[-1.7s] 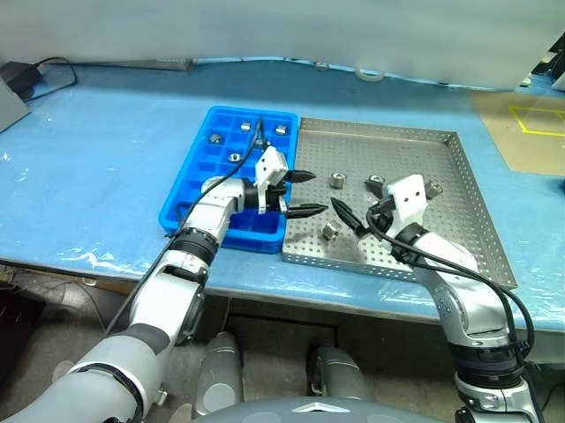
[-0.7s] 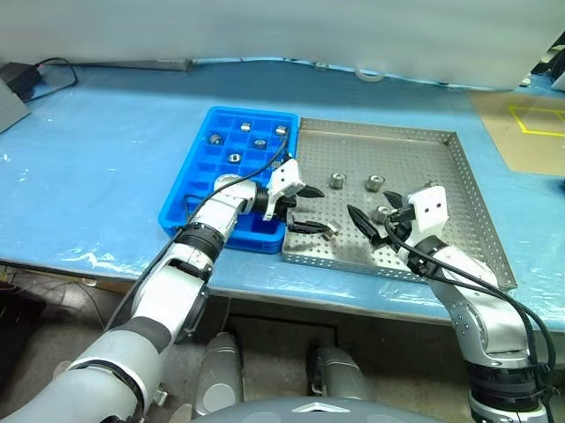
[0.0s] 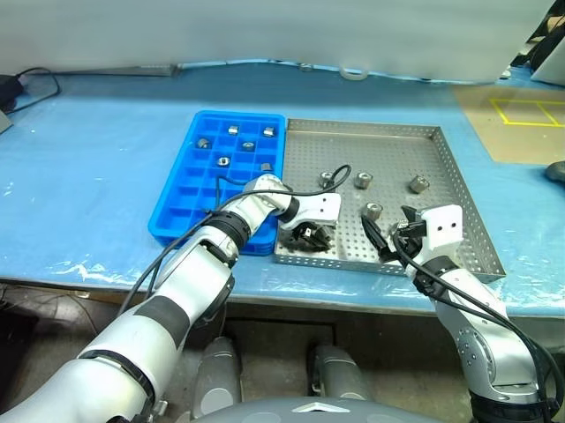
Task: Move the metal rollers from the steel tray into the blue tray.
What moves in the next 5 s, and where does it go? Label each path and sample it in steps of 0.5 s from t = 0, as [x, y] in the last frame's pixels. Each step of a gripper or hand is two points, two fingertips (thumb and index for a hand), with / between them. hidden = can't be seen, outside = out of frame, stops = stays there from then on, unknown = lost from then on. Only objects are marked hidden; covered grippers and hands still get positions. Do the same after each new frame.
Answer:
metal roller: [321, 233] [260, 189] [200, 146] [211, 160] [209, 170] [198, 173] [192, 175] [169, 183] [141, 196] [121, 206] [126, 206]
metal roller: [327, 180] [326, 178] [326, 176] [338, 180] [343, 182] [334, 179] [327, 178] hidden hidden hidden hidden
metal roller: [373, 211] [386, 216] [400, 221] [397, 220] hidden hidden [371, 209] [352, 202] [330, 195] [313, 191] [316, 191]
metal roller: [363, 181] [377, 185] [392, 189] [389, 187] [381, 184] [371, 181] [365, 178] [342, 173] [315, 167] [296, 162] [298, 163]
metal roller: [418, 184] [434, 191] [450, 198] [447, 196] hidden hidden [419, 182] [395, 172] [366, 162] [346, 155] [348, 156]
metal roller: [400, 229] [416, 236] [432, 243] [428, 242] hidden hidden hidden [382, 219] [359, 208] [343, 202] [345, 202]
left gripper: [323, 229]/[328, 244] [259, 186]/[268, 194] [195, 142]/[208, 144] [204, 148]/[226, 148] [270, 145]/[294, 156] [320, 148]/[343, 164] [318, 160]/[340, 167] [308, 165]/[327, 171] [287, 164]/[310, 172] [264, 156]/[297, 165] [261, 159]/[286, 165]
right gripper: [361, 215]/[402, 206] [332, 208]/[368, 194] [304, 201]/[334, 182] [303, 205]/[333, 188] [322, 185]/[353, 174] [344, 172]/[378, 169] [356, 178]/[394, 181] [378, 185]/[420, 191] [393, 191]/[438, 201] [398, 195]/[444, 206] [396, 198]/[441, 208]

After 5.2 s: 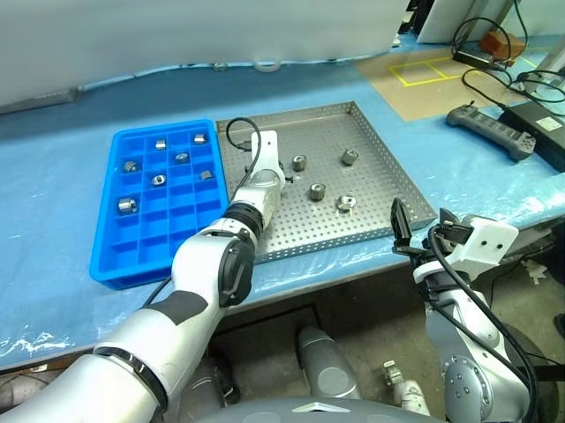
metal roller: [127, 205] [127, 206] [127, 205] [178, 185] [219, 169] [215, 168] [214, 168] [210, 169] [203, 171] [187, 177] [162, 186]
metal roller: hidden hidden [276, 151] [241, 146] [213, 151] [205, 176] [201, 195] [198, 210] [191, 213] [177, 220] [155, 233]
metal roller: [317, 191] [318, 191] [319, 191] [365, 205] [402, 215] [397, 214] [393, 213] [389, 212] [383, 210] [369, 204] [348, 198]
metal roller: [299, 163] [299, 163] [300, 162] [351, 172] [391, 180] [386, 178] [383, 179] [378, 178] [372, 175] [356, 171] hidden
metal roller: [350, 157] [350, 157] [350, 156] [406, 176] [451, 191] [446, 189] [443, 189] [437, 187] [430, 183] [413, 175] [387, 165]
metal roller: [346, 202] [347, 202] [348, 203] [395, 222] [433, 237] [428, 236] [424, 235] [421, 233] hidden [397, 220] [377, 213]
left gripper: [261, 160]/[282, 165] [272, 158]/[290, 164] [277, 141]/[286, 143] [242, 136]/[249, 139] [216, 139]/[221, 144] [209, 165]/[216, 169] [200, 182]/[213, 187] [220, 169]/[243, 178] [307, 153]/[330, 163] [340, 159]/[357, 171] [337, 172]/[353, 182]
right gripper: [396, 198]/[441, 208] [387, 196]/[430, 204] [369, 195]/[410, 200] [334, 190]/[368, 189] [301, 189]/[330, 182] [294, 202]/[322, 193] [290, 208]/[318, 198] [299, 209]/[328, 199] [338, 203]/[371, 199] [370, 209]/[409, 210] [392, 223]/[436, 229]
hand on the left: outside outside outside outside outside outside outside outside outside [2, 304]/[18, 311] [2, 332]/[43, 340]

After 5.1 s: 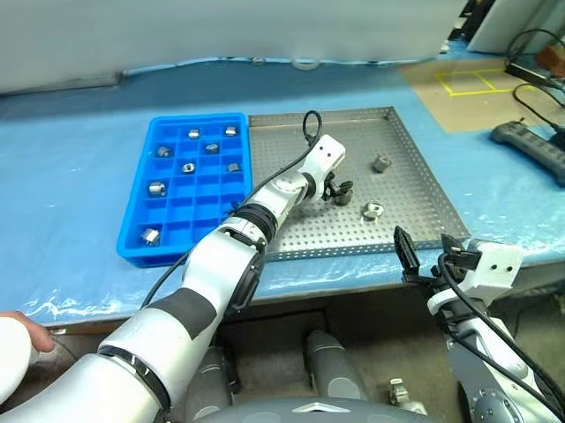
metal roller: [157, 189] [110, 213] [104, 219] [107, 218] [109, 217] [118, 210] [184, 181] hidden hidden hidden hidden
metal roller: [150, 236] [110, 264] [106, 271] [109, 270] [111, 269] [119, 261] hidden hidden hidden hidden hidden
metal roller: [343, 197] hidden hidden hidden hidden [305, 176] [277, 161] [245, 154] [235, 165] [227, 169] [234, 168]
metal roller: hidden [283, 160] [277, 160] [280, 160] [282, 160] [291, 160] [354, 170] [383, 175] [380, 175] stops
metal roller: [381, 163] [333, 151] [326, 151] [328, 150] [330, 152] [341, 152] [410, 173] [442, 184] [439, 183] stops
metal roller: [373, 211] [340, 198] [335, 200] [333, 196] [341, 197] [348, 197] [406, 221] [432, 234] [428, 233] stops
left gripper: [335, 174]/[352, 183] [319, 183]/[336, 189] [308, 178]/[325, 183] [298, 172]/[314, 174] [295, 180]/[309, 182] [313, 163]/[320, 165] [286, 143]/[292, 145] [250, 135]/[258, 137] [238, 147]/[249, 148] [230, 150]/[243, 151] [247, 145]/[256, 147]
right gripper: [396, 226]/[441, 234] [406, 234]/[454, 243] [398, 228]/[445, 235] [391, 229]/[436, 234] [388, 229]/[433, 234] [337, 210]/[374, 206] [316, 208]/[348, 201] [301, 211]/[330, 201] stops
hand on the left: [2, 339]/[49, 347] [0, 388]/[10, 386] outside outside outside outside outside outside outside outside outside

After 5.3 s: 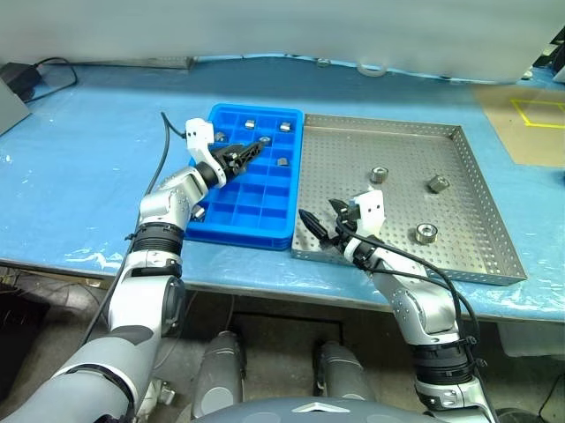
metal roller: hidden [209, 168] [209, 168] [210, 168] [218, 165] [226, 163] [225, 164] hidden hidden hidden hidden
metal roller: [197, 212] [197, 212] hidden hidden [204, 208] [211, 204] [212, 204] hidden hidden hidden hidden
metal roller: [238, 167] [259, 178] [267, 176] [272, 160] [263, 157] [247, 174] [241, 183] hidden hidden hidden hidden
metal roller: [379, 174] [380, 174] [380, 174] [380, 175] [389, 178] [397, 181] [397, 181] [387, 177] [380, 175] hidden hidden
metal roller: [438, 183] [439, 184] [439, 184] [441, 185] [450, 189] [458, 194] [458, 193] hidden hidden [438, 183] [441, 185]
metal roller: [426, 234] [427, 234] [427, 234] [428, 234] [436, 240] [442, 244] [442, 244] hidden hidden hidden hidden
left gripper: [257, 142]/[263, 144] [277, 148]/[283, 151] [290, 145]/[296, 149] [229, 129]/[235, 131] [159, 121]/[166, 119] [164, 129]/[172, 123] [204, 134]/[219, 133] [244, 141]/[264, 148] [258, 150]/[277, 161] [260, 155]/[280, 166] [241, 151]/[263, 157]
right gripper: [299, 209]/[328, 199] [286, 169]/[310, 168] [274, 171]/[289, 168] [264, 155]/[275, 152] [252, 156]/[267, 148] [230, 172]/[253, 160] [269, 131]/[299, 129] [360, 130]/[387, 118] [386, 151]/[412, 140] [367, 159]/[393, 158] [339, 161]/[361, 158]
hand on the left: outside outside outside outside outside outside outside [0, 256]/[43, 234] [1, 258]/[44, 248] outside outside

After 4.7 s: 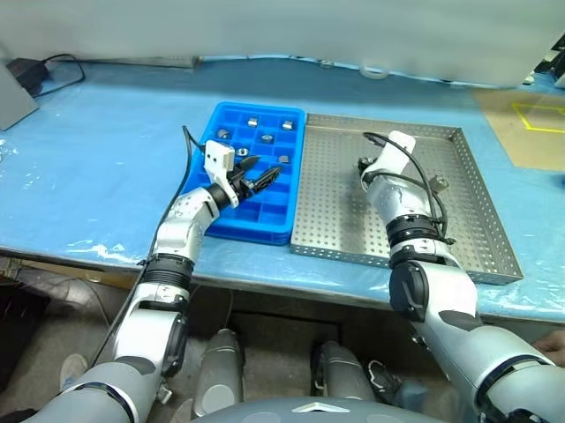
metal roller: hidden hidden hidden [221, 162] [216, 164] [211, 165] [215, 165] [210, 166] [216, 164] stops
metal roller: hidden hidden hidden [274, 160] [265, 166] [256, 172] [313, 174] [332, 199] [335, 205] hidden [342, 205]
metal roller: [438, 183] [444, 186] [449, 189] [453, 191] hidden hidden hidden hidden [321, 139] [281, 153] [266, 169]
metal roller: hidden hidden hidden [436, 239] [430, 236] [424, 233] [426, 234] hidden [431, 236] stops
left gripper: [260, 157]/[282, 167] [229, 147]/[250, 151] [197, 137]/[219, 134] [180, 132]/[203, 125] [192, 135]/[214, 128] [203, 138]/[225, 132] [204, 136]/[227, 130] [207, 137]/[228, 133] [207, 137]/[230, 132] [189, 135]/[211, 129] [189, 135]/[212, 129]
right gripper: [361, 162]/[384, 162] [325, 161]/[346, 156] [289, 159]/[309, 150] [266, 160]/[286, 147] outside outside [422, 176]/[444, 173] [409, 167]/[426, 162] [316, 143]/[328, 135] [276, 155]/[291, 147] [272, 140]/[296, 134]
hand on the left: outside outside outside outside outside [73, 238]/[144, 264] [96, 241]/[138, 280] [0, 282]/[59, 263] outside outside outside
hand on the right: [543, 357]/[535, 345] outside outside outside outside [260, 176]/[249, 170] [318, 181]/[305, 171] [357, 162]/[332, 143] outside outside outside

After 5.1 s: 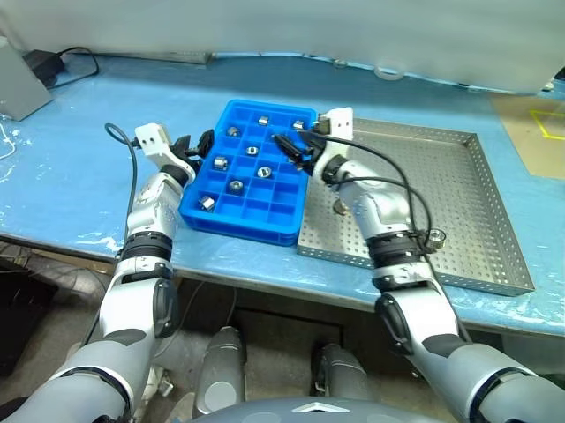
metal roller: [221, 163] [220, 163] [218, 164] [218, 164] [219, 164] [224, 162] [225, 161] [225, 161] [189, 172] stops
metal roller: [207, 204] [206, 204] [205, 204] [205, 204] [206, 203] [210, 201] [211, 201] [211, 201] [178, 214] stops
metal roller: [342, 205] [340, 205] [335, 205] [333, 204] [321, 198] [267, 178] [255, 193] [254, 214] hidden hidden [227, 221]
metal roller: [434, 239] hidden hidden hidden [431, 237] [438, 241] [438, 240] [438, 240] [402, 222] stops
left gripper: [190, 135]/[213, 130] [208, 128]/[231, 131] [229, 119]/[252, 132] [234, 123]/[255, 138] [227, 127]/[247, 140] [189, 116]/[215, 122] [190, 114]/[217, 120] [220, 115]/[244, 123] [291, 121]/[312, 137] [310, 125]/[331, 143] [303, 123]/[324, 138]
right gripper: [273, 136]/[298, 130] [302, 161]/[326, 156] [321, 189]/[346, 185] [326, 199]/[348, 193] [310, 195]/[330, 190] [254, 181]/[277, 170] [248, 181]/[273, 169] [274, 177]/[300, 167] [362, 182]/[394, 181] [396, 200]/[427, 202] [392, 213]/[418, 216]

